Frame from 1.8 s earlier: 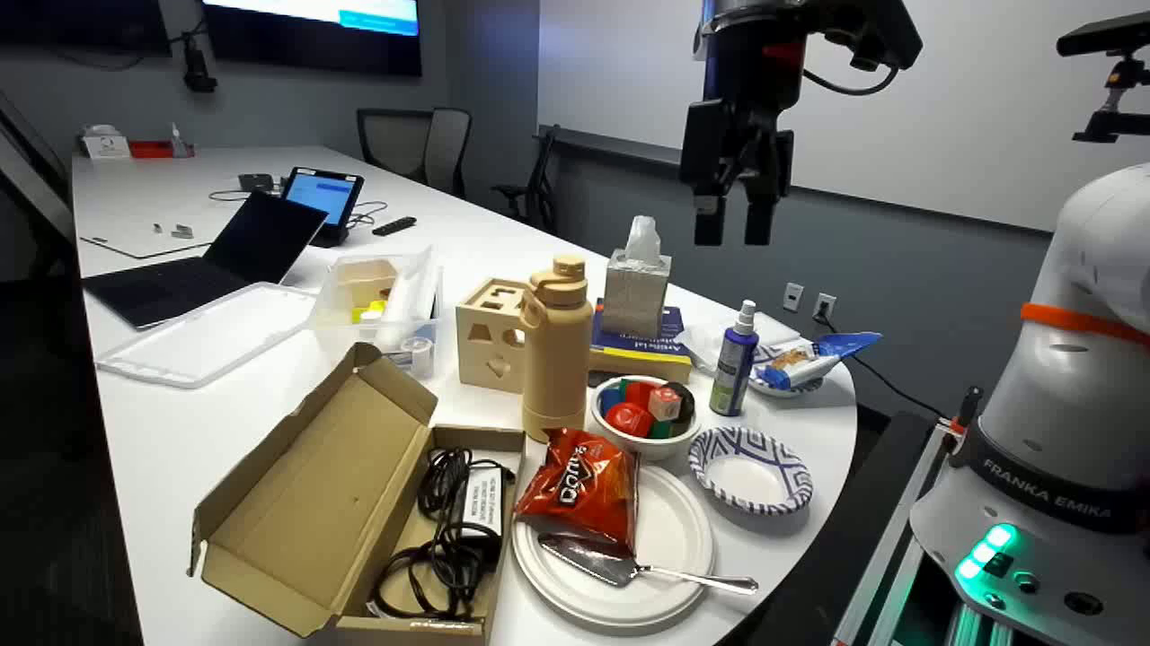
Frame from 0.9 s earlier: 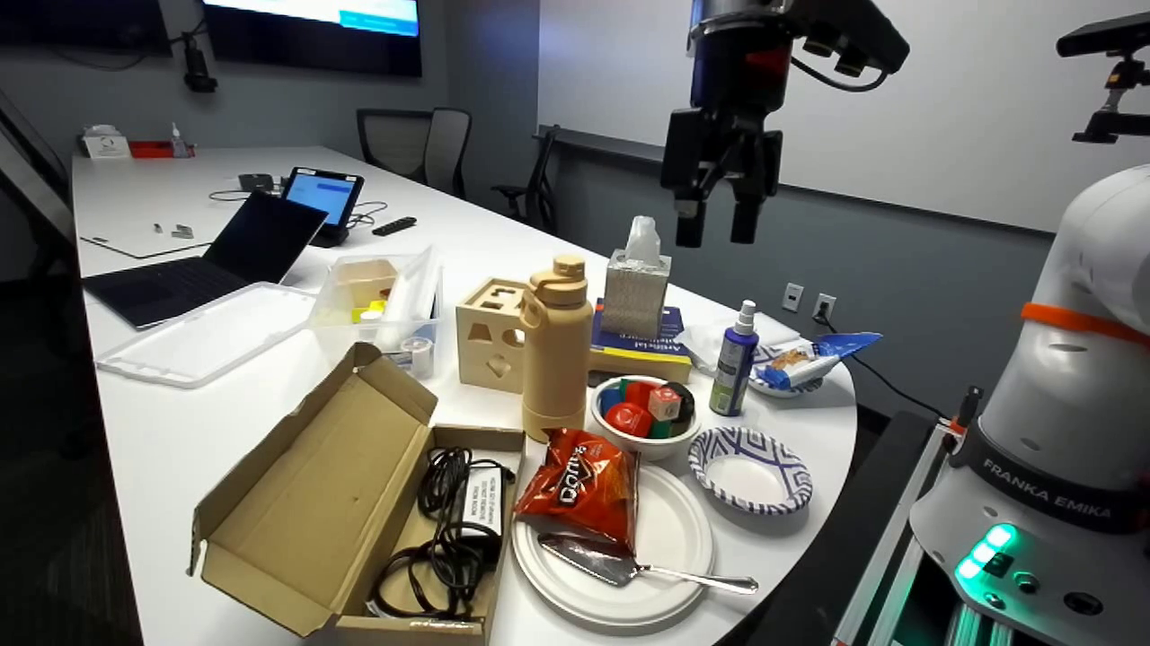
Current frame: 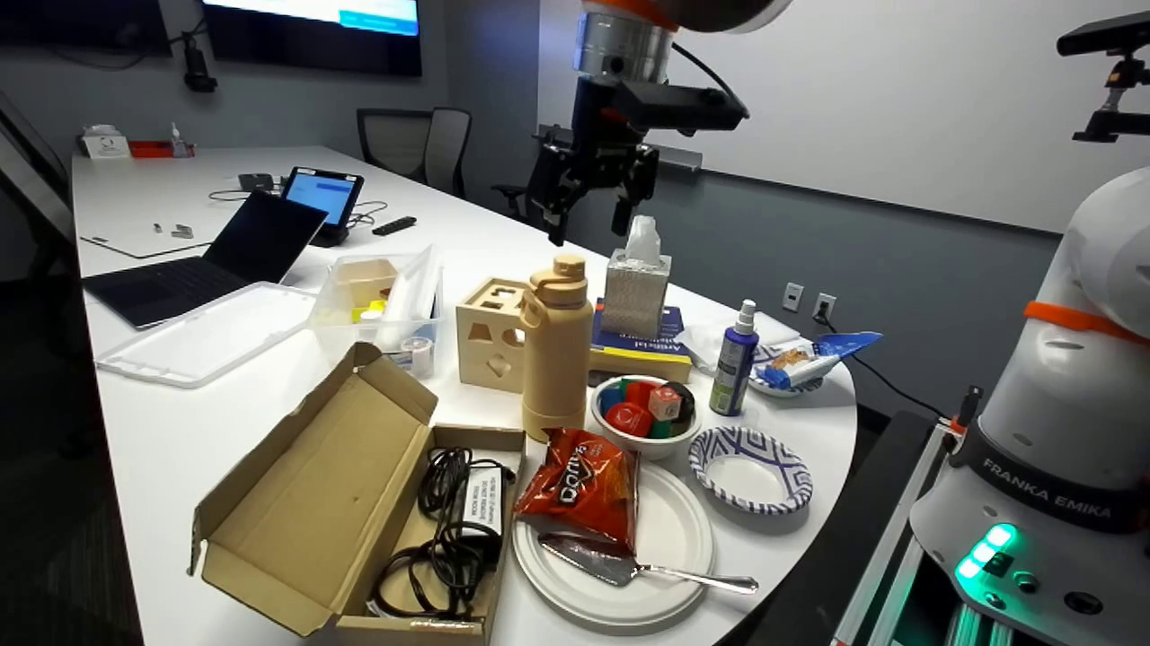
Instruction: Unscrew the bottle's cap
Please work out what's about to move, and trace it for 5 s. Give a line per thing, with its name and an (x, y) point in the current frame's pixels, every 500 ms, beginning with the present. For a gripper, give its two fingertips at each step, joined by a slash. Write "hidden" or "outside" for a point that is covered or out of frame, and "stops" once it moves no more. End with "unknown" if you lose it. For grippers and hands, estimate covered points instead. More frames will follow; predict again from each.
gripper: (616, 234)/(559, 244) (598, 246)/(542, 258) (584, 258)/(545, 266) (565, 256)/(558, 257) (575, 249)/(552, 253) (598, 240)/(542, 250) (602, 246)/(545, 256) (587, 265)/(557, 270) stops

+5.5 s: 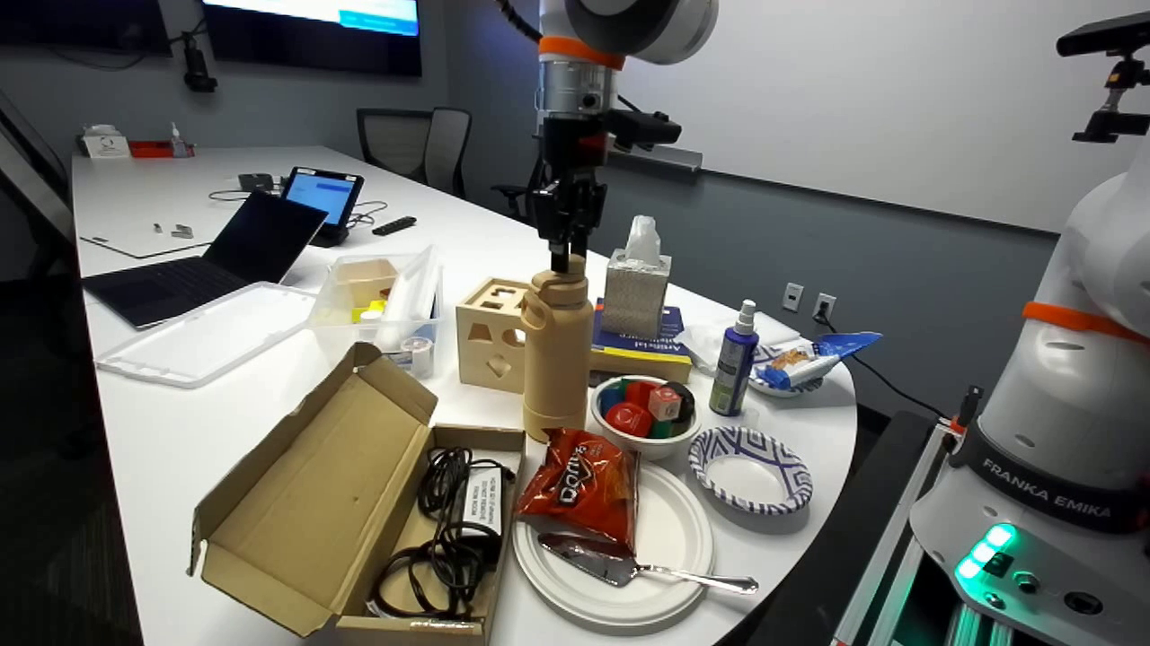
gripper: (578, 263)/(562, 271) (575, 263)/(564, 271) (569, 261)/(563, 270) (571, 263)/(570, 271) (568, 263)/(570, 271) (565, 263)/(572, 271) (563, 263)/(572, 270) (561, 262)/(571, 269) (559, 265)/(574, 275) (554, 252)/(574, 263) (560, 237)/(572, 247)

